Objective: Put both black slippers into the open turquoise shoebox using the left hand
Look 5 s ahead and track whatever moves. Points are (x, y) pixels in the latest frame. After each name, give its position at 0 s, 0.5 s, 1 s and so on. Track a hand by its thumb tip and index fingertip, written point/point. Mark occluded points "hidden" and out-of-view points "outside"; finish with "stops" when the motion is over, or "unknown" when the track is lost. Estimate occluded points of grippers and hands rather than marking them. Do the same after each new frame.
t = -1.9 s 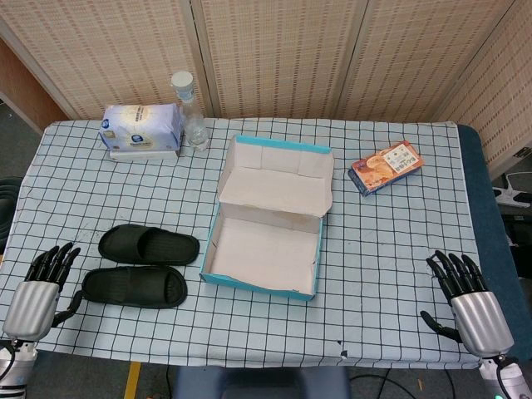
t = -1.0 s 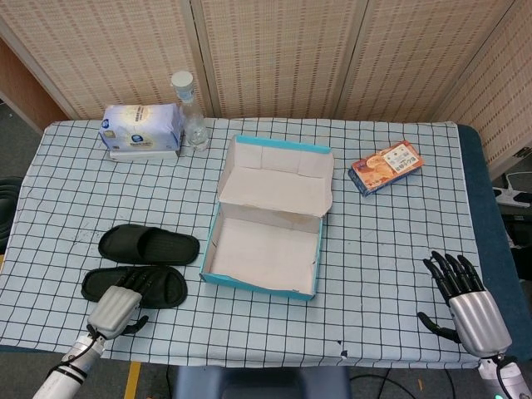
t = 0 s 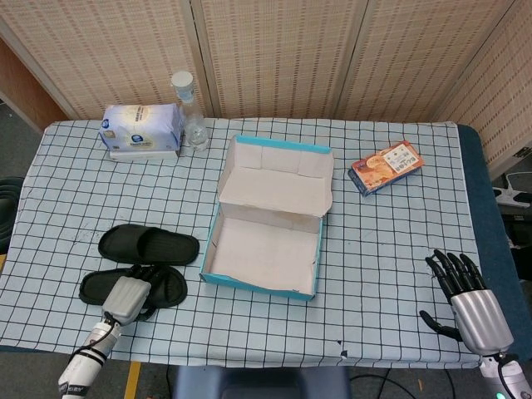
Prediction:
black slipper: (133, 287) (124, 288) (108, 272) (142, 259) (227, 248) (276, 251) (268, 250) (266, 244) (267, 235) (261, 226) (250, 224)
black slipper: (148, 245) (148, 245) (148, 245) (148, 245) (148, 245) (148, 245) (141, 243) (140, 243) (140, 243) (137, 242) (129, 241)
turquoise shoebox: (267, 217) (267, 217) (267, 217) (267, 217) (267, 217) (267, 217) (255, 215) (255, 214) (256, 211) (253, 205) (244, 199)
left robot hand: (155, 307)/(164, 268) (147, 308)/(152, 269) (133, 293)/(138, 256) (162, 281)/(173, 245) (239, 273)/(254, 242) (286, 268)/(303, 241) (285, 268)/(299, 243) (283, 261)/(296, 238) (280, 255)/(291, 231) (274, 251)/(283, 227) (268, 251)/(278, 229)
right robot hand: (421, 312)/(426, 258) (420, 313)/(425, 259) (417, 315)/(421, 262) (411, 316)/(413, 263) (412, 313)/(416, 260) (415, 312)/(417, 258) (420, 309)/(425, 255) (420, 311)/(425, 256) (420, 313)/(424, 258) (419, 315)/(422, 260) (417, 317)/(420, 262)

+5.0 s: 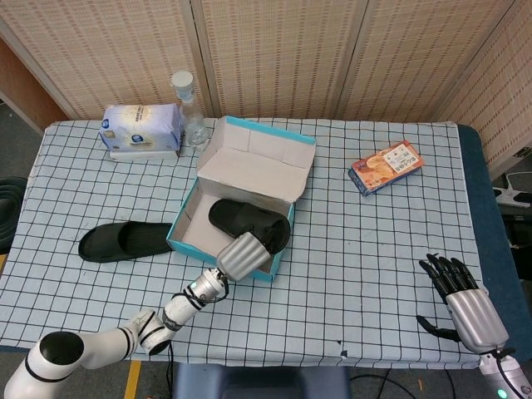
black slipper: (250, 224) (245, 219) (236, 216) (241, 221) stops
black slipper: (129, 241) (127, 241) (124, 241) (125, 241) (125, 241) (125, 241) (125, 241) (124, 240) (123, 236) (117, 229) (116, 217)
left robot hand: (268, 251)/(278, 229) (264, 248)/(277, 224) (259, 245)/(274, 220) (266, 247)/(281, 223) (272, 242)/(285, 215) (218, 245)/(232, 208) (145, 255)/(151, 214) (128, 258)/(132, 219) (118, 258)/(120, 218) (112, 256)/(110, 217) (109, 246)/(105, 207)
right robot hand: (417, 317)/(420, 262) (415, 320)/(415, 265) (411, 322)/(411, 267) (411, 323)/(410, 267) (411, 324)/(410, 268) (411, 323)/(411, 267) (396, 328)/(392, 272) (395, 330)/(392, 274) stops

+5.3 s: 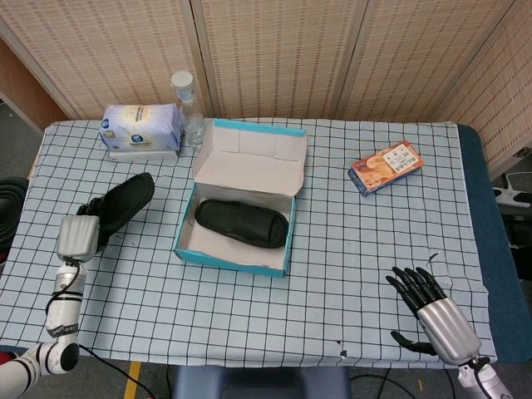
black slipper: (116, 209) (147, 195) (235, 233) (249, 234) (242, 235) (236, 238) (226, 239) (229, 238) (227, 238) (231, 244) (235, 247)
left robot hand: (107, 239)/(103, 199) (136, 222)/(133, 185) (209, 247)/(227, 214) (227, 248)/(244, 215) (222, 249)/(239, 217) (219, 253)/(235, 221) (213, 255)/(227, 224) (216, 254)/(234, 222) (216, 253)/(235, 223) (219, 255)/(237, 221) (222, 252)/(245, 215)
right robot hand: (391, 332)/(387, 278) (388, 336)/(382, 281) (391, 334)/(386, 279) (391, 331)/(387, 276) (392, 331)/(388, 276) (392, 331)/(387, 276) (392, 331)/(388, 276) (392, 332)/(387, 278) (392, 333)/(387, 278) (389, 333)/(383, 278) (380, 331)/(371, 277)

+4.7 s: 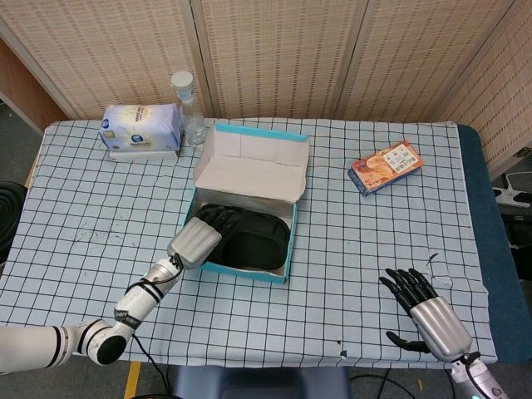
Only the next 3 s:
left robot hand: (220, 254)/(239, 218) (227, 255)/(250, 219) (251, 270)/(266, 238) (257, 273)/(276, 247) (252, 281)/(273, 253) (250, 284)/(272, 256) (257, 282)/(284, 253)

